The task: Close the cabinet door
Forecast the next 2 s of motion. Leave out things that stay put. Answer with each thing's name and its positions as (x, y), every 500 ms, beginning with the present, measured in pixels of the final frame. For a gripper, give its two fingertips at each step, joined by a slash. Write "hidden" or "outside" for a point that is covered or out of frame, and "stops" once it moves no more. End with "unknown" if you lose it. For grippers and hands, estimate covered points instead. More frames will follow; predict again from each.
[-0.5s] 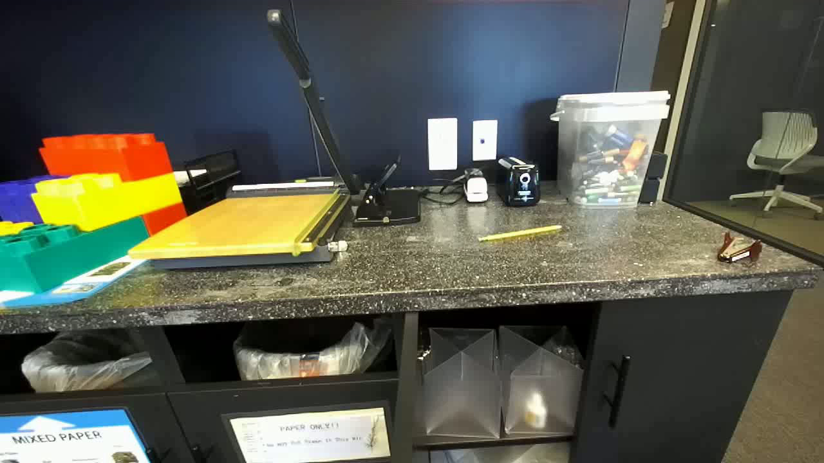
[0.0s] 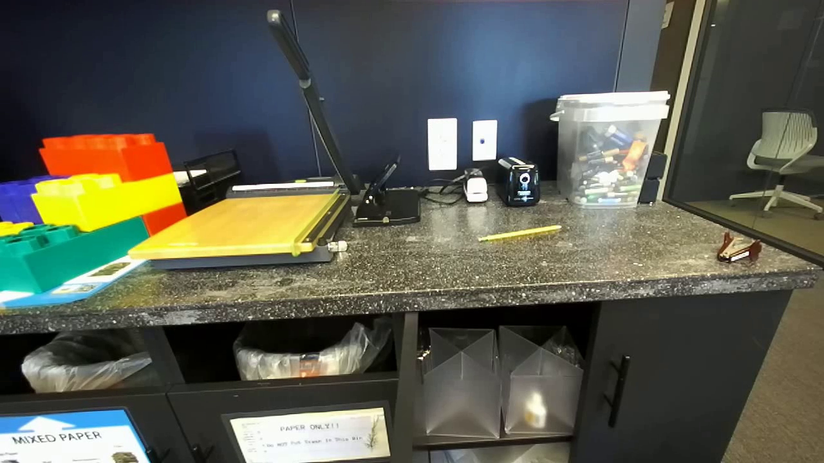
black two-finger robot gripper: outside (364, 55)/(588, 103) (308, 230)/(458, 258) (271, 347)/(371, 363) (285, 362)/(366, 374)

